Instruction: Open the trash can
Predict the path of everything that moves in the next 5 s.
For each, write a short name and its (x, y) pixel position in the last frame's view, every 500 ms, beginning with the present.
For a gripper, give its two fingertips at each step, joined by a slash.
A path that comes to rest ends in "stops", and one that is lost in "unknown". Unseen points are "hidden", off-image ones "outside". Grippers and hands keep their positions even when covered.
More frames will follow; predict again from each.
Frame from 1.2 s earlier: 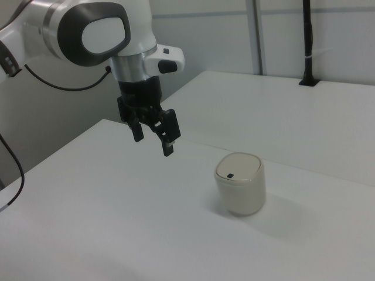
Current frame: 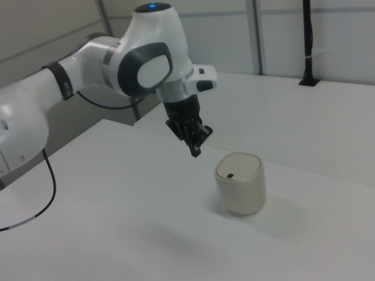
cream trash can lid: (238, 166) (238, 166) (238, 166) (238, 166) (238, 166) (238, 166) (238, 167) (238, 166) (239, 163) (240, 155) (242, 148)
gripper: (197, 154)/(197, 154) (214, 162)/(213, 162) (227, 166)/(227, 166) (230, 164)/(230, 164) (233, 167)/(233, 167) (233, 171)/(233, 171) (231, 173)/(231, 173) (231, 174)/(231, 174) (228, 169)/(226, 168) (220, 154)/(205, 147) (205, 152)/(181, 143)

